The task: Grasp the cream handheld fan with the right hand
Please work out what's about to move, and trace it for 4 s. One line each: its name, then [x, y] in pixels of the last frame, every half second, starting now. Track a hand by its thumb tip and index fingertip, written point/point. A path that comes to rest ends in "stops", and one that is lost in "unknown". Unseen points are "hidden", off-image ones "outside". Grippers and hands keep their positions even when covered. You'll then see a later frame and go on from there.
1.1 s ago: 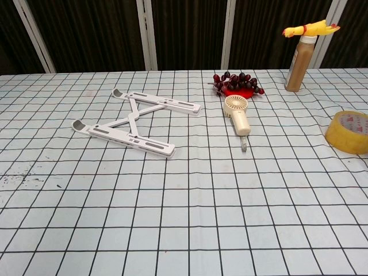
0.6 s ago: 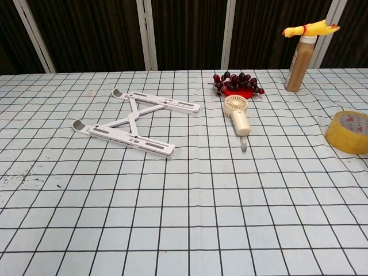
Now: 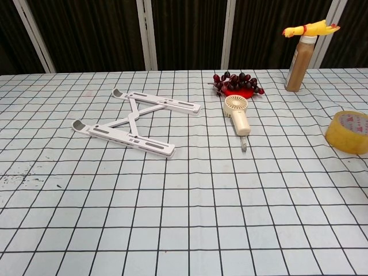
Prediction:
right robot hand: outside [290, 110]/[268, 89] [265, 120]/[247, 101] [255, 125]/[240, 108] [254, 126]/[239, 109] [253, 128]/[239, 110] [252, 132]/[238, 113] [254, 132]/[239, 113] [260, 85]/[245, 64]

